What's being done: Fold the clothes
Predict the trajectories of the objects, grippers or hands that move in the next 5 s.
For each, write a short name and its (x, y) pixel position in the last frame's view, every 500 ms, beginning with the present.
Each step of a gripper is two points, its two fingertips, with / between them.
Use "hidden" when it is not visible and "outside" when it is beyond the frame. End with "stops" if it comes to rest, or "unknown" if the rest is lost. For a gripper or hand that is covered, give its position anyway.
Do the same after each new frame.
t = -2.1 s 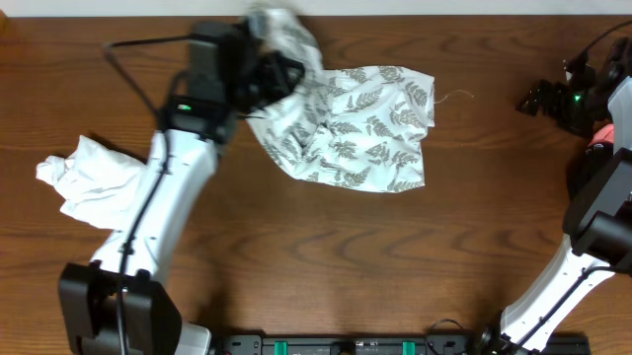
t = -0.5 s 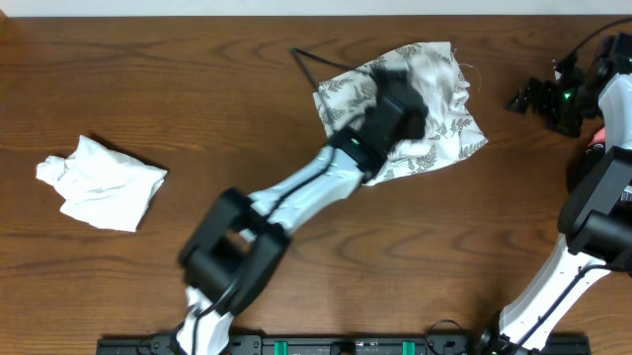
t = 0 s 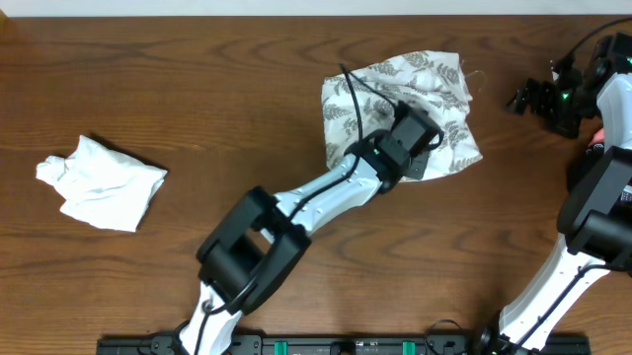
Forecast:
white fern-print garment: (401, 117) (400, 126) (365, 129) (329, 132) (318, 134) (343, 135) (367, 137) (377, 137) (377, 138) (377, 138) (383, 135)
robot's left gripper: (413, 147)/(414, 148) (365, 121)/(366, 121) (275, 105)/(276, 105) (169, 140)/(196, 126) (202, 125)/(214, 119) (245, 153)/(247, 152) (283, 160)/(295, 158) (236, 134)/(275, 112) (237, 163)/(266, 133) (246, 163)/(273, 138) (277, 143)/(297, 129)
robot's right gripper: (504, 107)/(541, 125) (461, 104)/(498, 114) (453, 106)/(491, 115) (440, 112)/(477, 118) (388, 111)/(410, 107) (380, 135)/(380, 135) (450, 137)/(450, 137) (424, 98)/(461, 86) (421, 95)/(460, 84) stops

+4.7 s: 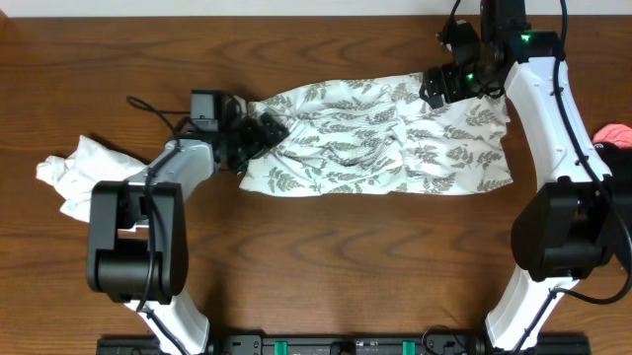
white fern-print garment: (380, 137) (385, 133) (389, 130) (349, 122) (323, 119) (336, 126) (350, 132) (349, 133) stops
robot's left gripper: (263, 151)/(291, 131) (286, 131)/(300, 124) (283, 114)/(283, 114) (225, 88)/(226, 88) (328, 85)/(329, 85) (393, 146)/(394, 147) (377, 159)/(400, 165) (323, 120)/(339, 122) (303, 149)/(304, 149) (303, 164)/(304, 164) (301, 151)/(302, 151)
robot's right gripper: (421, 94)/(459, 83) (421, 93)/(459, 84) (422, 93)/(459, 84) (429, 92)/(467, 84) (478, 85)/(518, 88) (471, 84)/(508, 89) (466, 84)/(506, 90) (418, 92)/(436, 88) (377, 142)/(377, 142) (396, 135)/(400, 134) (357, 154)/(357, 154)

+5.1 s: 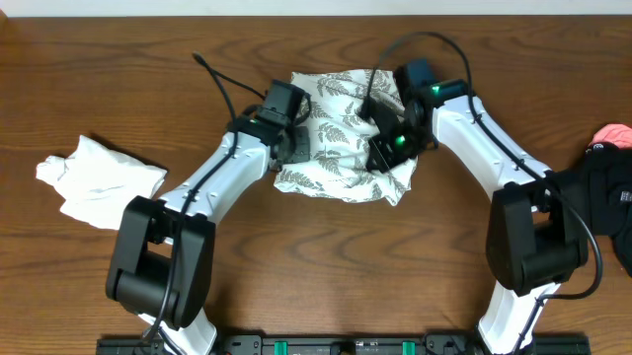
white fern-print garment: (346, 136) (347, 136) (347, 136) (341, 138) (335, 139) (335, 139) (335, 139) (335, 139) (334, 140) (321, 132) (311, 133)
robot's left gripper: (294, 147)/(295, 147) (289, 141)/(290, 141) (308, 145)/(309, 145) (300, 160)/(301, 160) (283, 136)/(287, 135) (260, 125)/(275, 122) (248, 124)/(266, 113) (265, 136)/(280, 124) (293, 141)/(297, 138) (289, 117)/(289, 117) (296, 113)/(297, 113)
robot's right gripper: (369, 168)/(369, 168) (416, 176)/(416, 176) (365, 164)/(365, 164) (378, 201)/(378, 201) (390, 145)/(399, 142) (360, 132)/(361, 131) (340, 159)/(340, 159) (340, 159)/(340, 159) (340, 159)/(340, 159) (348, 147)/(350, 147) (361, 113)/(362, 113)

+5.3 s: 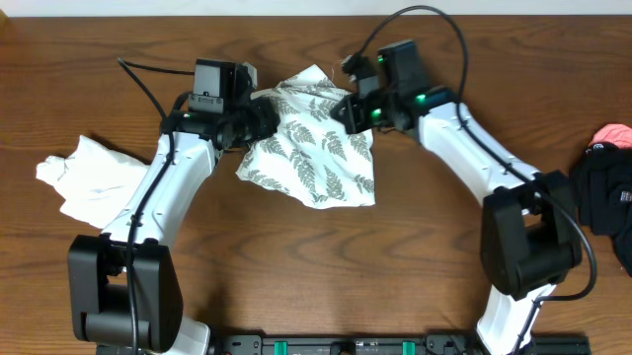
white fern-print garment: (311, 141) (304, 144) (304, 147) (313, 150) (323, 153) (327, 156) (329, 161) (330, 165) (343, 161) (350, 159) (350, 159)
robot's left gripper: (276, 119)/(277, 118) (284, 119)/(285, 119) (319, 129)/(320, 129) (337, 144)/(338, 144) (345, 160)/(349, 160) (337, 144)/(345, 145) (289, 133)/(305, 134) (265, 138)/(268, 137) (279, 145)/(282, 145) (295, 131)/(298, 131) (331, 133)/(333, 133)
robot's right gripper: (329, 115)/(329, 115) (295, 157)/(295, 157) (325, 139)/(328, 138) (349, 111)/(351, 111) (334, 111)/(335, 111) (338, 132)/(338, 132) (331, 132)/(334, 132) (313, 122)/(314, 122) (367, 171)/(367, 171) (370, 166)/(372, 165) (361, 160)/(361, 160)

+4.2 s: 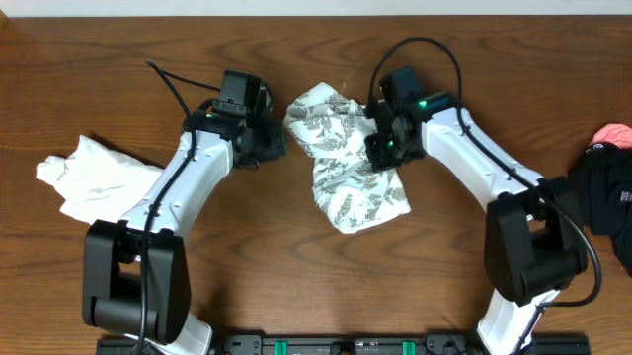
white fern-print garment: (350, 159) (350, 159) (350, 160) (351, 160) (351, 160) (355, 161) (361, 164) (366, 165) (371, 164) stops
robot's left gripper: (281, 146)/(284, 145) (316, 122)/(319, 122) (332, 137)/(334, 137) (326, 130)/(328, 130) (325, 129)/(326, 129) (325, 130)/(327, 130) (324, 130)/(325, 130) (329, 142)/(331, 143) (333, 154)/(335, 154) (283, 126)/(284, 125) (296, 134)/(298, 134)
robot's right gripper: (374, 164)/(375, 164) (370, 151)/(372, 151) (351, 184)/(351, 184) (393, 211)/(393, 211) (361, 164)/(361, 164) (347, 211)/(347, 211) (370, 205)/(370, 205) (369, 206)/(369, 206) (368, 211)/(368, 211) (390, 224)/(390, 224) (372, 199)/(388, 193)

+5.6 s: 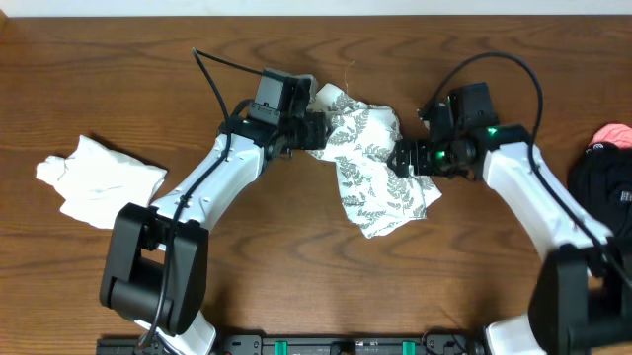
white fern-print garment: (369, 161) (368, 162) (367, 162) (364, 173) (354, 169) (354, 169) (354, 169) (354, 171) (417, 149) (365, 166) (362, 169)
robot's left gripper: (312, 126)/(332, 128) (316, 112)/(337, 114) (326, 117)/(342, 121) (324, 168)/(331, 169) (327, 185)/(333, 186) (335, 153)/(343, 155) (343, 168)/(351, 170) (345, 171)/(353, 173) (346, 170)/(353, 172) (355, 159)/(362, 160) (366, 168)/(368, 168)
robot's right gripper: (389, 162)/(428, 163) (392, 191)/(432, 195) (396, 211)/(438, 224) (393, 175)/(432, 190) (394, 131)/(431, 136) (419, 145)/(453, 158) (407, 153)/(435, 163) (413, 164)/(413, 164) (453, 125)/(454, 125) (409, 144)/(409, 144) (392, 145)/(393, 145)

